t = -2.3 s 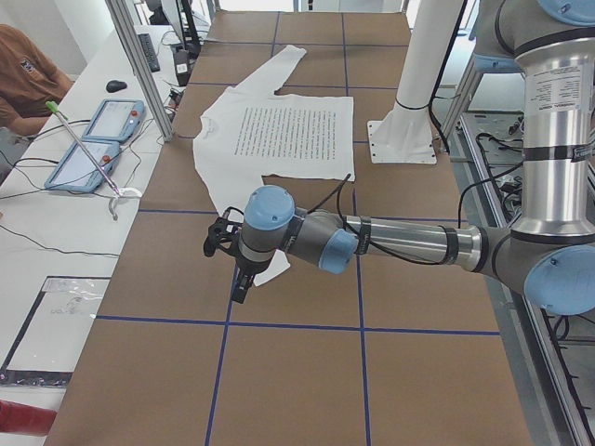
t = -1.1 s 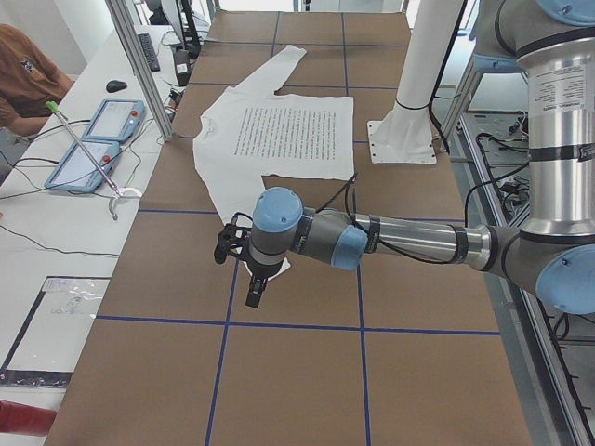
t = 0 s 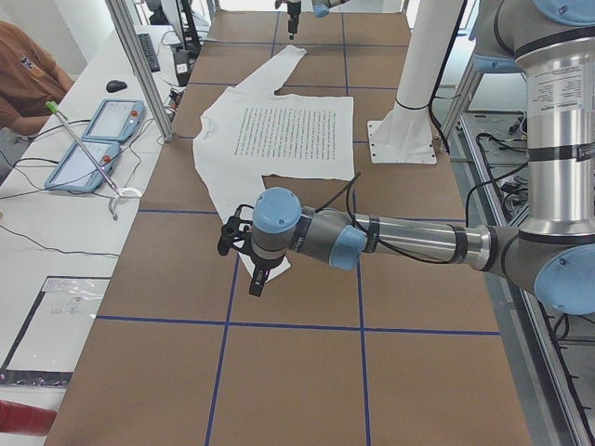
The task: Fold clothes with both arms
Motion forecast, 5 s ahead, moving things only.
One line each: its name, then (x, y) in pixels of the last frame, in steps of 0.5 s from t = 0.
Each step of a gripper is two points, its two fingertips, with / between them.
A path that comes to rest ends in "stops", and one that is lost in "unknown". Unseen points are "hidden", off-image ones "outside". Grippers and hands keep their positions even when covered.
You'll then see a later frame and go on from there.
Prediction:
robot's left gripper: (257, 289)/(268, 258) (256, 286)/(268, 255) (255, 285)/(267, 255) (255, 286)/(267, 255) (256, 286)/(267, 255) (255, 285)/(267, 254) (255, 285)/(267, 254) (255, 284)/(267, 254) (255, 281)/(267, 251) (254, 279)/(267, 249) (253, 277)/(266, 246)
robot's right gripper: (291, 39)/(294, 33) (288, 44)/(292, 38) (287, 47)/(291, 41) (287, 48)/(291, 43) (288, 48)/(291, 43) (288, 49)/(291, 44) (288, 49)/(292, 44) (290, 49)/(292, 46) (291, 48)/(291, 48) (283, 46)/(283, 46) (262, 58)/(262, 58)

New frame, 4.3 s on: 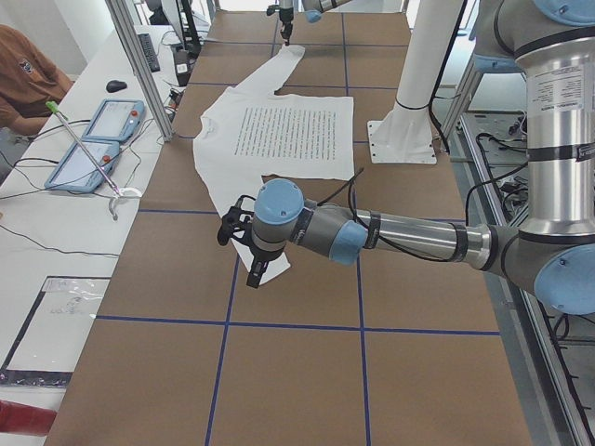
robot's left gripper: (255, 280)/(267, 250) (254, 278)/(266, 247) (252, 275)/(265, 245) (252, 274)/(265, 244) (254, 272)/(267, 242) (255, 271)/(268, 241) (255, 273)/(268, 242) (262, 280)/(268, 253) (260, 276)/(262, 254) (257, 277)/(259, 257) (256, 282)/(258, 263)
robot's right gripper: (288, 47)/(288, 47) (271, 50)/(272, 50) (244, 73)/(244, 72) (239, 107)/(240, 107) (245, 134)/(245, 134) (248, 144)/(248, 144) (242, 147)/(249, 144) (241, 135)/(253, 133) (248, 112)/(259, 111) (252, 104)/(264, 103) (253, 105)/(265, 104)

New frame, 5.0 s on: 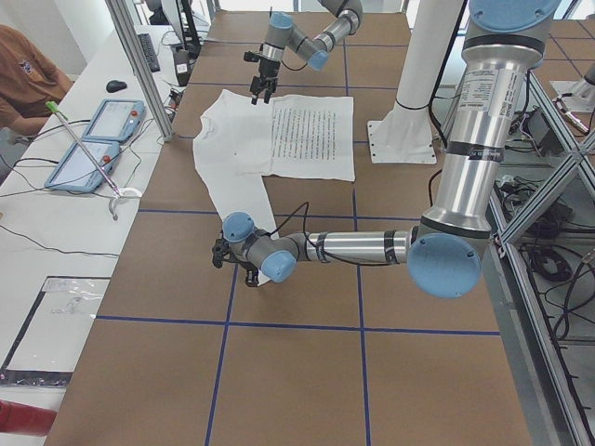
white long-sleeved shirt: (263, 158) (263, 158) (263, 158) (263, 158) (263, 158) (263, 158) (265, 154) (267, 148) (270, 143) (271, 139) (273, 135)
robot's left gripper: (256, 282)/(258, 263) (254, 286)/(256, 268) (254, 286)/(256, 271) (255, 286)/(256, 271) (255, 287)/(257, 272) (256, 284)/(257, 275) (256, 271)/(256, 270) (252, 205)/(252, 204) (261, 130)/(261, 129) (256, 98)/(256, 98) (266, 93)/(265, 92)
robot's right gripper: (253, 105)/(265, 104) (254, 106)/(266, 105) (254, 106)/(266, 105) (255, 106)/(266, 105) (255, 106)/(266, 105) (255, 106)/(266, 105) (254, 104)/(266, 103) (255, 80)/(266, 80) (257, 63)/(266, 62) (262, 57)/(270, 56) (265, 51)/(272, 49)

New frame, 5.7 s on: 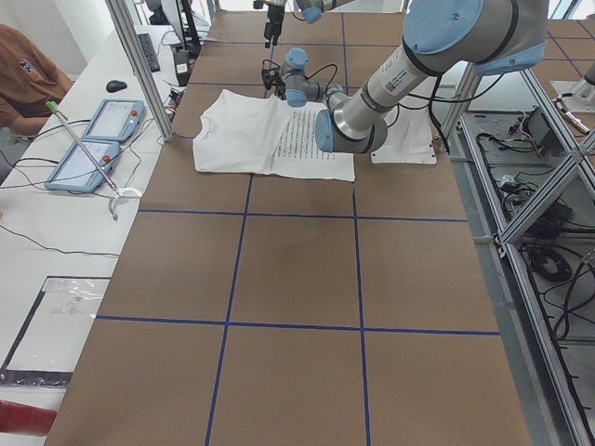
robot's left gripper: (276, 95)/(276, 95) (276, 92)/(276, 92) (277, 88)/(277, 88) (279, 89)/(278, 83) (280, 106)/(277, 91) (284, 128)/(284, 113) (288, 140)/(288, 123) stops
robot's right gripper: (267, 49)/(274, 46) (267, 49)/(274, 46) (267, 49)/(274, 46) (268, 49)/(274, 46) (282, 52)/(291, 50) (317, 77)/(327, 74) (342, 95)/(352, 90) (347, 102)/(356, 97) stops

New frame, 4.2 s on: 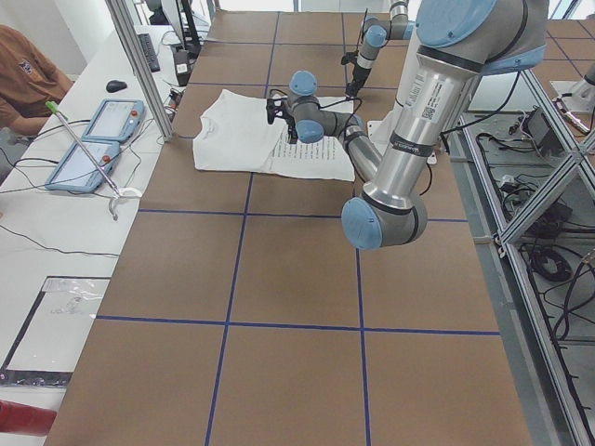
robot's left gripper: (289, 142)/(289, 125) (289, 143)/(289, 125) (289, 143)/(289, 126) (289, 143)/(288, 126) (296, 148)/(293, 131) (328, 164)/(322, 148) (354, 179)/(345, 166) (356, 183)/(348, 172) (352, 179)/(351, 178) (353, 172)/(353, 172) (365, 154)/(365, 154)
robot's right gripper: (346, 101)/(353, 96) (347, 101)/(353, 97) (347, 101)/(353, 98) (349, 101)/(351, 99) (350, 99)/(350, 98) (350, 98)/(351, 98) (350, 97)/(351, 97) (349, 97)/(349, 97) (349, 97)/(349, 97) (349, 96)/(349, 96) (357, 89)/(357, 89)

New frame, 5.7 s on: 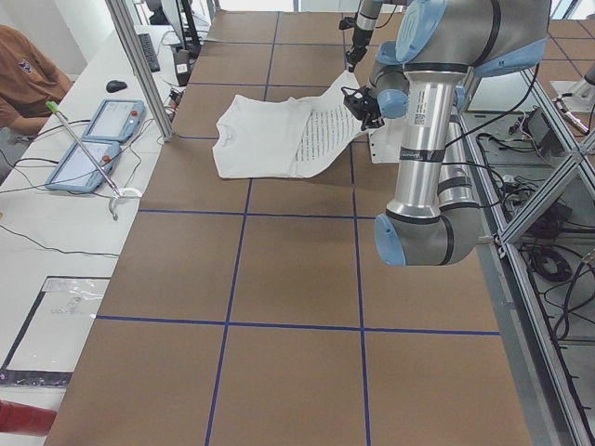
white long-sleeved shirt: (288, 131) (280, 133) (269, 134) (261, 135) stops
robot's left gripper: (366, 131)/(366, 131) (324, 132)/(324, 132) (275, 140)/(275, 140) (241, 155)/(241, 155) (228, 163)/(228, 163) (223, 169)/(223, 169) (223, 171)/(223, 170) stops
robot's right gripper: (352, 74)/(352, 74) (319, 76)/(319, 76) (284, 74)/(284, 74) (262, 77)/(262, 77) (247, 87)/(247, 87) (243, 91)/(243, 91) (241, 92)/(243, 91) (244, 89)/(250, 86) (273, 93)/(281, 89) (284, 97)/(293, 93) (288, 100)/(297, 96)

